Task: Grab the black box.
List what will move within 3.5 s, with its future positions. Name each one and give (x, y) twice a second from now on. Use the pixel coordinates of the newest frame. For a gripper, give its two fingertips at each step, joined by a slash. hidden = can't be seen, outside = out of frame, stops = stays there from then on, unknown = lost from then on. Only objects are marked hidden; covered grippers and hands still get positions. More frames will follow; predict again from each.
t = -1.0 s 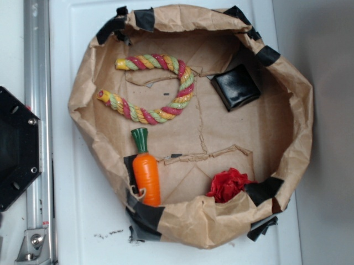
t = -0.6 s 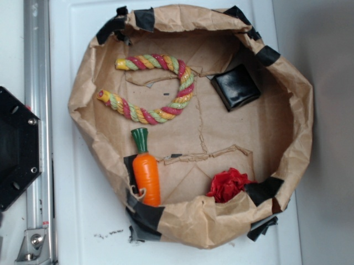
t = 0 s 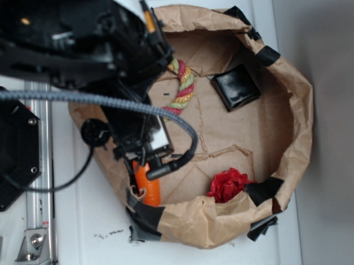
multicolored twisted rope: (152, 91) (152, 91) (152, 91) (152, 91) (152, 91) (152, 91) (148, 93) (145, 96)
black robot gripper: (138, 132)/(124, 94) (147, 130)/(133, 92) (189, 118)/(173, 81) (231, 105)/(214, 70) (240, 110)/(222, 75) (230, 124)/(211, 90) (219, 131)/(205, 93) (208, 137)/(200, 94)

